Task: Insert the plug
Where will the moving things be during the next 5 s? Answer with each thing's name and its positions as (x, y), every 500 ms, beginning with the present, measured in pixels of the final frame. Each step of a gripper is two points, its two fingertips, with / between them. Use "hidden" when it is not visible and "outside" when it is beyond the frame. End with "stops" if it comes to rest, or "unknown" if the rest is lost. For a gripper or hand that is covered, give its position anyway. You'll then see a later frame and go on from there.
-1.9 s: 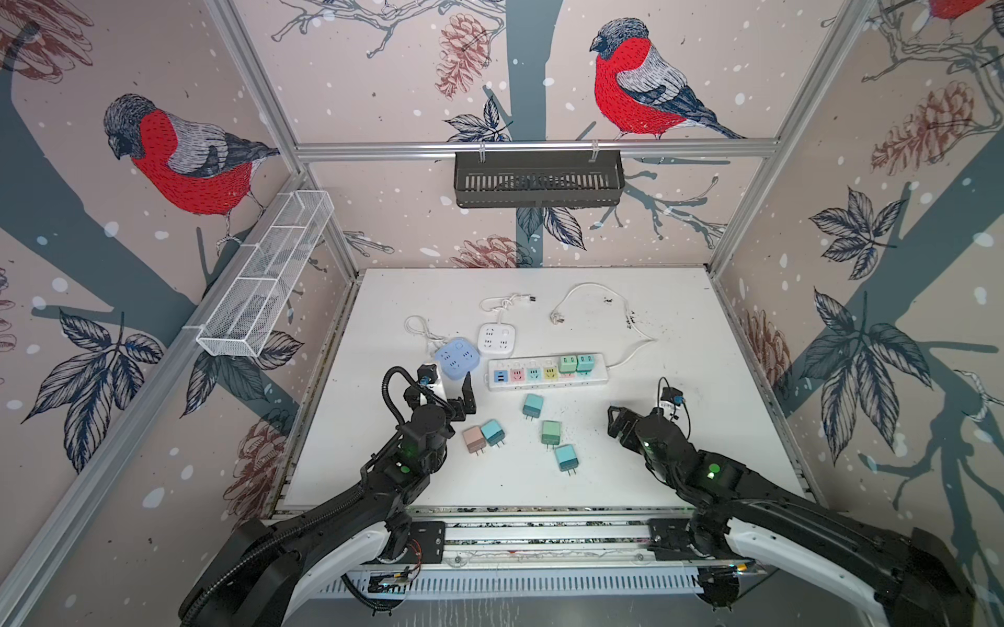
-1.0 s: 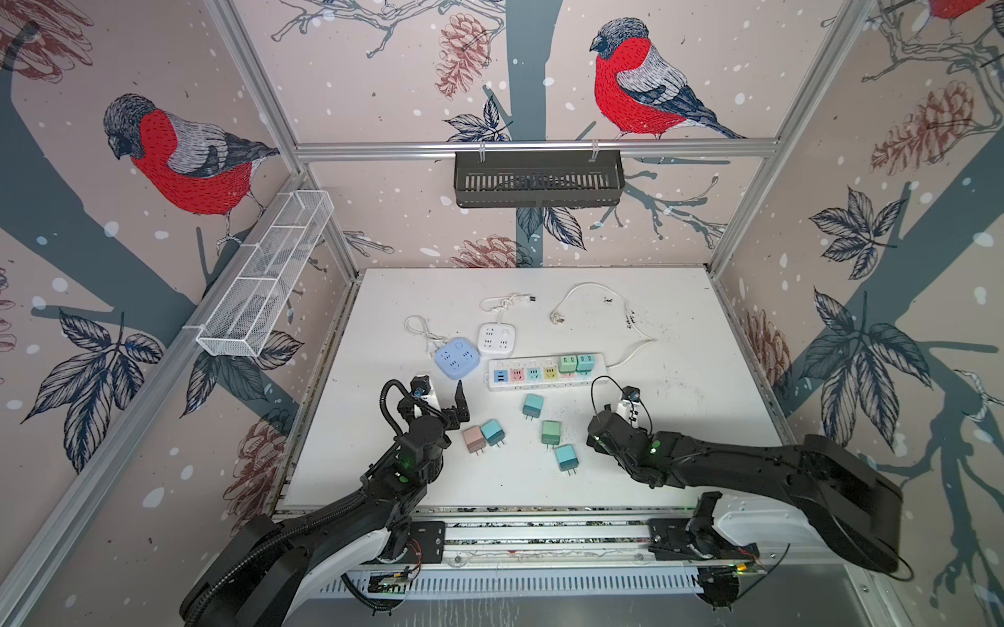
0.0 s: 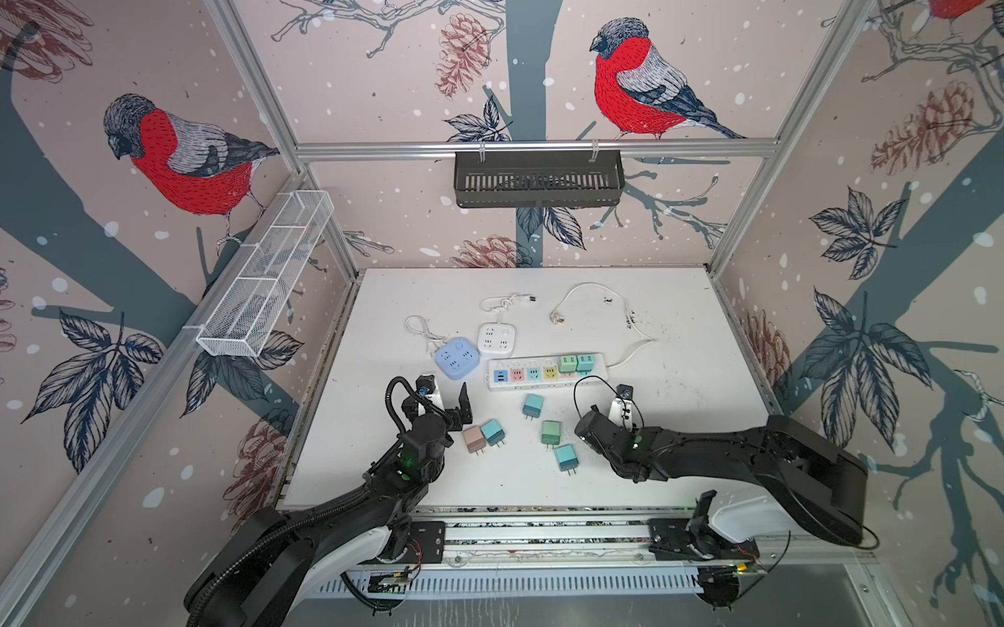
light green plug: hidden hidden hidden (616, 397) (610, 387) (584, 413) (565, 421) (562, 422) (559, 419) (560, 415) (529, 387)
robot's left gripper: (424, 387)/(464, 385) (425, 386)/(465, 384) (426, 386)/(466, 385) (428, 385)/(467, 384) (445, 372)/(483, 379) (477, 375)/(504, 395) (520, 398)/(539, 424) (539, 402)/(556, 427) (555, 409)/(567, 427) (562, 413)/(568, 422) (517, 369)/(527, 376)
robot's right gripper: (600, 422)/(617, 425) (601, 420)/(623, 425) (602, 423)/(618, 427) (607, 393)/(623, 394) (596, 387)/(612, 378) (572, 422)/(584, 403) (557, 429)/(566, 410) (555, 431)/(563, 411) (551, 430)/(559, 411) (551, 434)/(565, 404) (588, 398)/(625, 363)

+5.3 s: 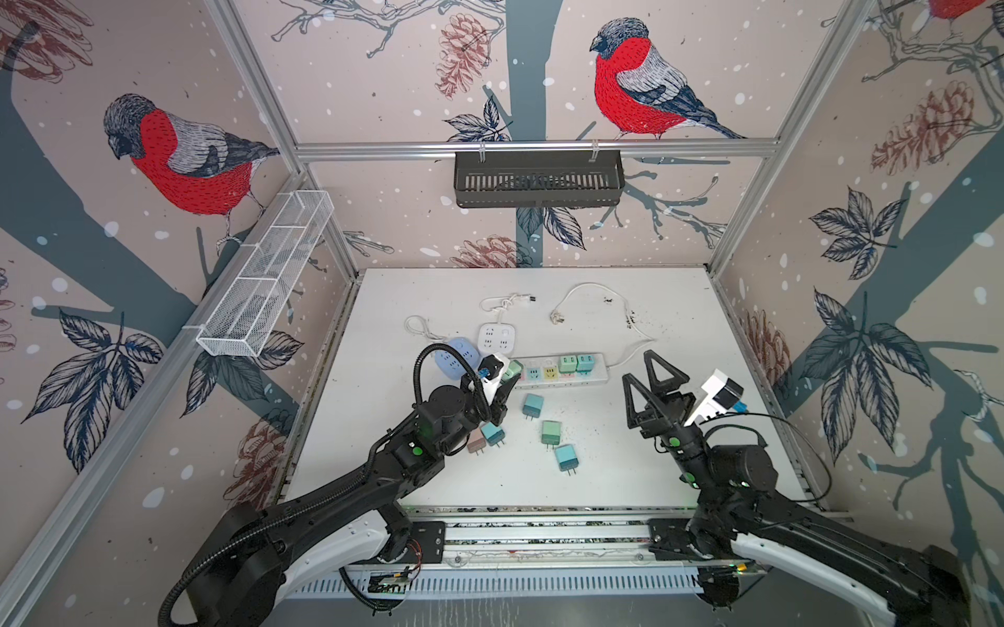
light green plug: (510, 370) hidden hidden hidden hidden hidden (549, 362) stops
robot's left gripper: (509, 367)/(519, 375) (526, 379)/(533, 390) (530, 382)/(534, 394) (535, 384)/(538, 395) (547, 368)/(549, 379) (552, 359)/(554, 370) (551, 363)/(553, 373) (550, 362)/(552, 372) (551, 363)/(552, 372) (552, 365)/(553, 374) (548, 353)/(552, 383)
robot's right gripper: (626, 374)/(646, 352) (637, 340)/(653, 346) (638, 343)/(658, 346) (649, 351)/(686, 359) (653, 357)/(688, 367) (649, 354)/(683, 362) stops

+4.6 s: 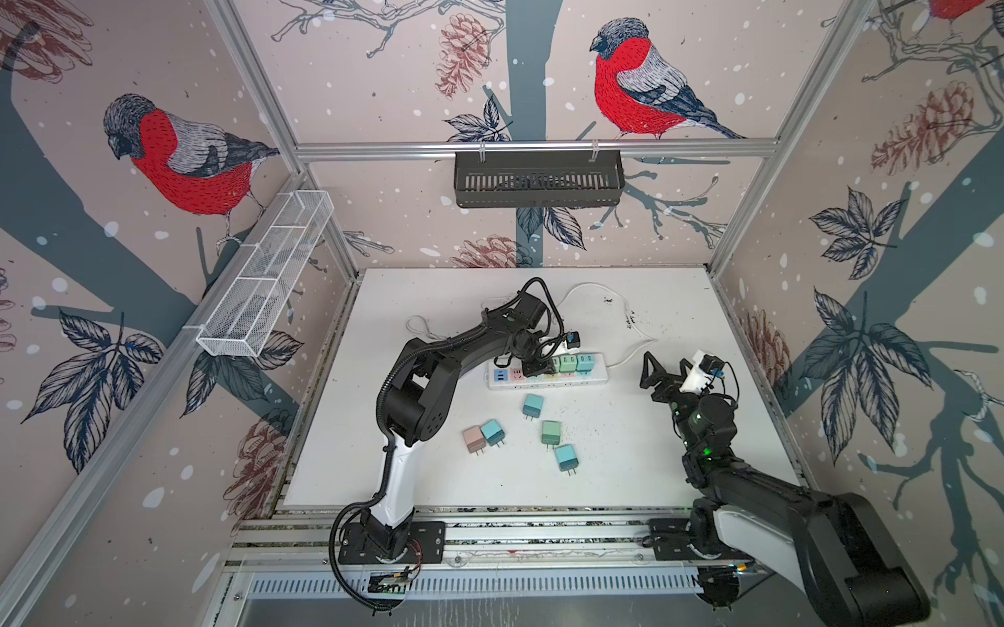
teal plug: (566, 458) (566, 458) (566, 458) (566, 458) (566, 458) (566, 458) (565, 456) hidden hidden (573, 436) (580, 379)
robot's left gripper: (552, 365)/(553, 375) (545, 352)/(550, 386) (520, 341)/(541, 378) (463, 352)/(502, 363) (408, 386)/(446, 380) (420, 389)/(459, 386) stops
robot's right gripper: (647, 353)/(681, 360) (647, 353)/(681, 360) (651, 340)/(682, 352) (587, 391)/(617, 390) (562, 440)/(589, 430) (559, 459)/(587, 446) (550, 470)/(580, 453) (551, 469)/(576, 456) (554, 461)/(570, 454) (563, 438)/(579, 433) (569, 380)/(585, 373)

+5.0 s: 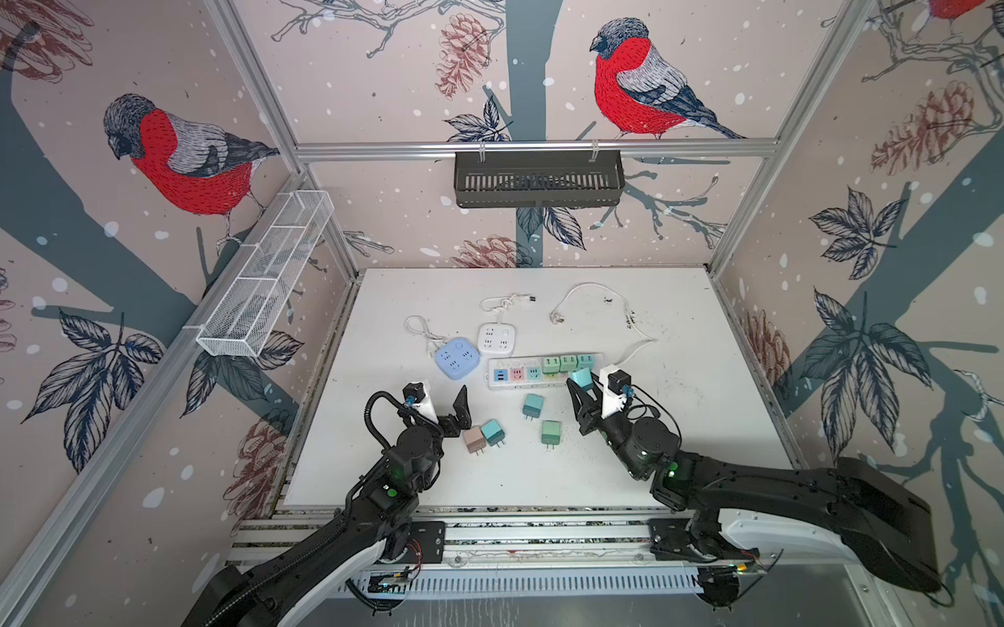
teal plug: (580, 379) (580, 394) (580, 409) (575, 417) (572, 417) (571, 414) (571, 414) (530, 378) (515, 389) hidden hidden
robot's left gripper: (425, 389)/(464, 387) (429, 382)/(468, 383) (485, 377)/(516, 400) (534, 391)/(560, 423) (555, 399)/(576, 426) (572, 409)/(581, 421) (574, 407)/(582, 416) (534, 371)/(544, 379) (515, 373)/(523, 383) (510, 349)/(517, 359) (519, 359)/(523, 370)
robot's right gripper: (569, 380)/(585, 373) (571, 398)/(586, 384) (570, 414)/(583, 397) (565, 425)/(576, 407) (561, 427)/(571, 409) (560, 425)/(570, 407) (559, 423)/(574, 400) (570, 413)/(605, 377) (613, 369)/(655, 353) (631, 358)/(671, 353) (626, 361)/(666, 356)

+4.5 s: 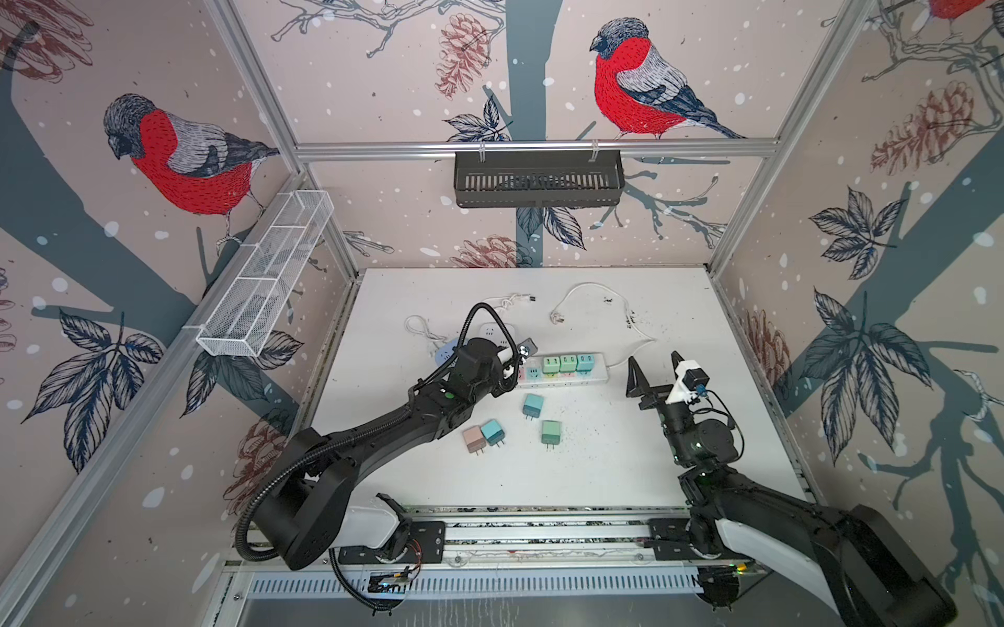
robot's left gripper: (510, 349)/(517, 359) (519, 359)/(523, 370) (517, 362)/(520, 373) (525, 358)/(528, 368) (535, 357)/(537, 367) (541, 360)/(543, 371) (544, 359)/(545, 369) (545, 359)/(547, 370) (546, 361)/(547, 370) (549, 361)/(552, 370) (551, 363)/(557, 379)

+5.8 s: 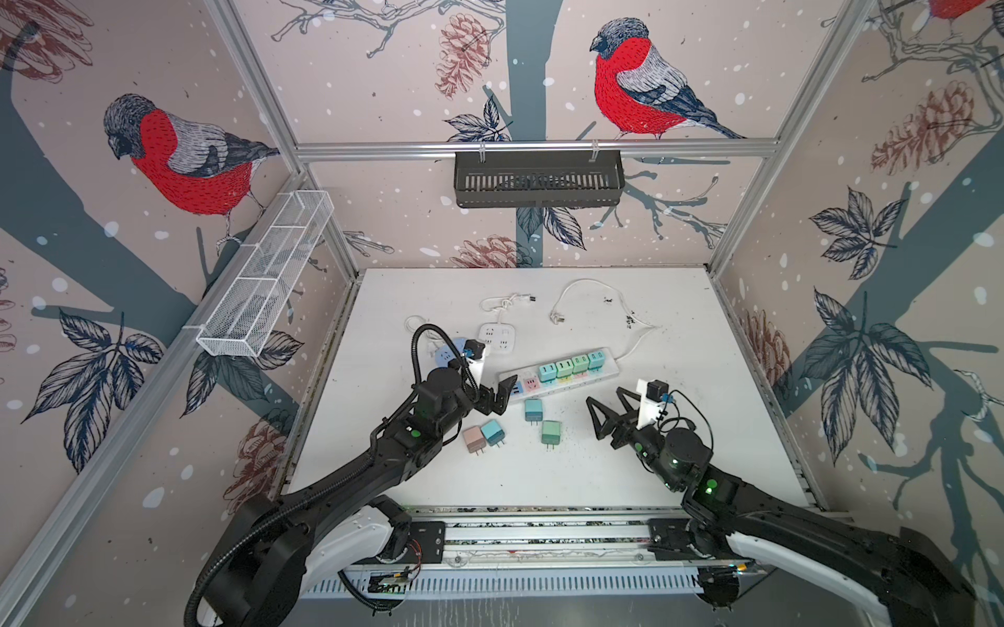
green plug: (551, 433) (551, 433) (551, 433) (551, 433) (552, 431) (555, 427) (563, 419) (573, 410) stops
robot's left gripper: (480, 359)/(515, 376) (426, 380)/(465, 378) (398, 388)/(437, 377) (403, 389)/(442, 379) (405, 388)/(444, 379) (405, 388)/(444, 379) (406, 388)/(445, 379) (412, 382)/(452, 376) (459, 362)/(491, 373) (533, 388)/(555, 413) (553, 395)/(573, 422)
robot's right gripper: (589, 398)/(618, 389) (561, 426)/(590, 412) (537, 436)/(568, 420) (535, 443)/(566, 426) (551, 441)/(578, 428) (548, 437)/(573, 425) (552, 433)/(567, 425) (557, 425)/(572, 415) (575, 403)/(591, 392) (572, 411)/(587, 397) (569, 415)/(584, 399)

